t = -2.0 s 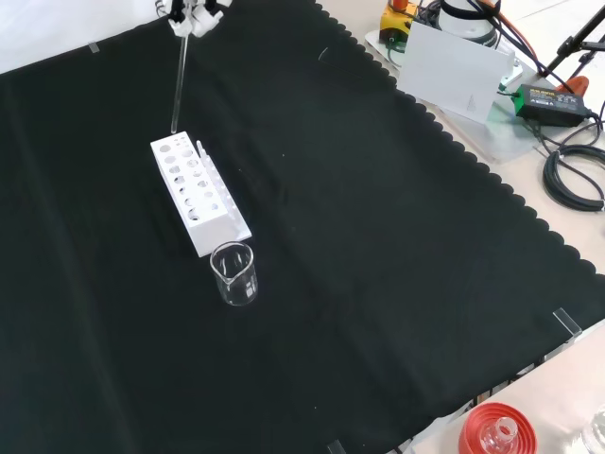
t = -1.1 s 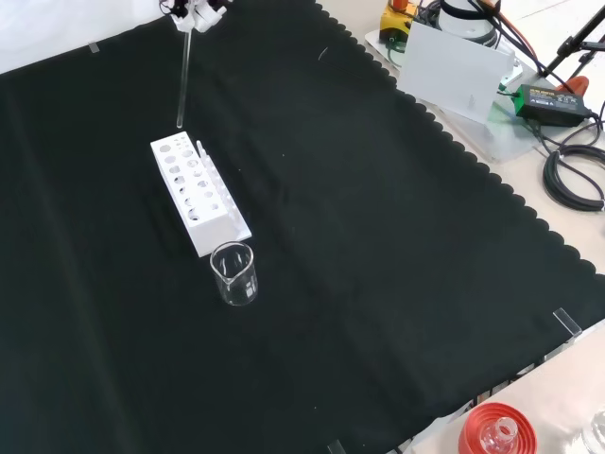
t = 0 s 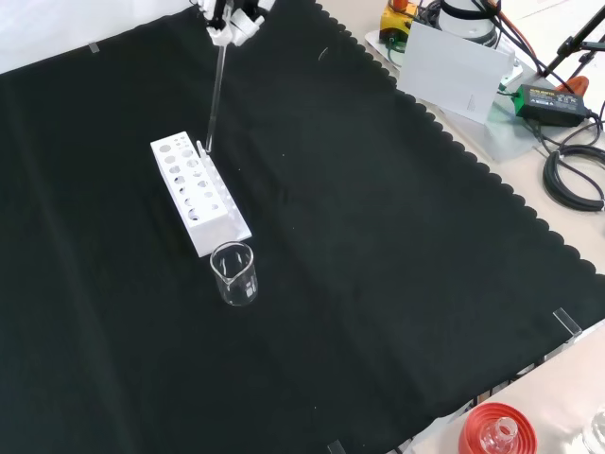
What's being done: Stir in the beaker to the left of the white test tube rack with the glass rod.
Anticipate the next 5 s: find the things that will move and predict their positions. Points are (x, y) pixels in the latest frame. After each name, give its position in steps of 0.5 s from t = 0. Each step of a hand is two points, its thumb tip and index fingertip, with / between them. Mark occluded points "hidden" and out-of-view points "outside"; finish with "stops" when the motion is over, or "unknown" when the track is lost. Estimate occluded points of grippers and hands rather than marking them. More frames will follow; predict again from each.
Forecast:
glass stirring rod: (218, 80) (227, 97) (234, 118) (243, 139) (249, 165) (243, 184) (233, 199) (233, 217) (244, 231) (241, 241) (221, 238)
white five-fingered robot hand: (233, 38)/(220, 40) (241, 54)/(230, 56) (251, 76)/(239, 78) (258, 97)/(248, 102) (262, 127)/(252, 131) (254, 151)/(245, 156) (242, 168)/(233, 172) (241, 189)/(232, 193) (251, 206)/(241, 210) (247, 218)/(237, 221) (222, 213)/(213, 217)

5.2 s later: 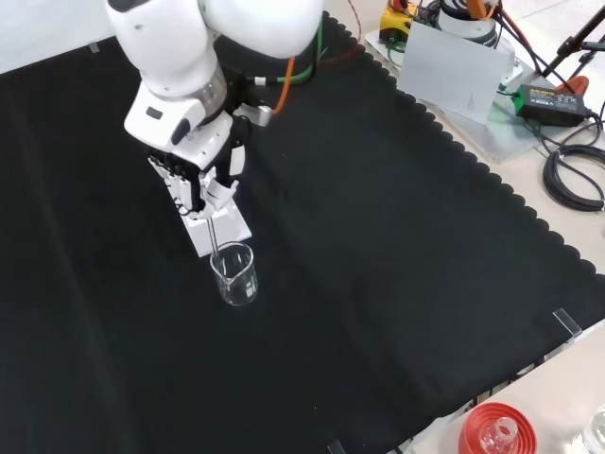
glass stirring rod: (213, 236) (219, 229) (226, 222) (241, 230) (244, 236) (226, 236) (213, 234) (221, 229) (230, 224) (235, 227) (237, 237)
white five-fingered robot hand: (213, 211)/(203, 215) (222, 202)/(212, 206) (231, 193)/(221, 197) (249, 204)/(239, 208) (252, 213)/(242, 217) (228, 213)/(219, 216) (212, 210)/(202, 214) (222, 204)/(213, 207) (232, 197)/(223, 200) (238, 201)/(229, 205) (242, 214)/(232, 217)

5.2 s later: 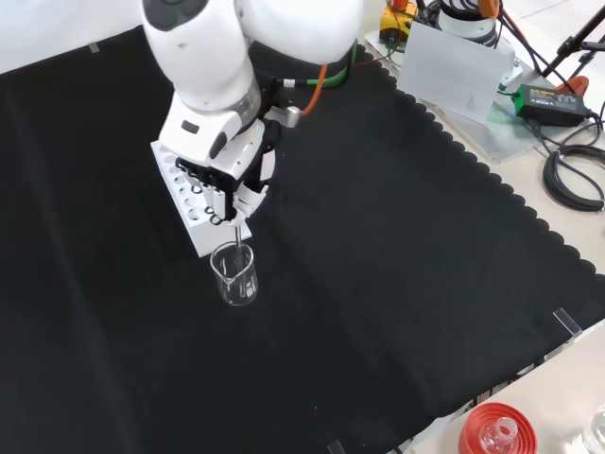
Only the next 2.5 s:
glass stirring rod: (238, 241) (214, 237) (212, 228) (231, 227) (241, 227) (246, 229)
white five-fingered robot hand: (243, 219)/(233, 222) (215, 212)/(205, 216) (210, 201)/(200, 204) (233, 201)/(223, 204) (246, 202)/(236, 206) (252, 205)/(243, 208)

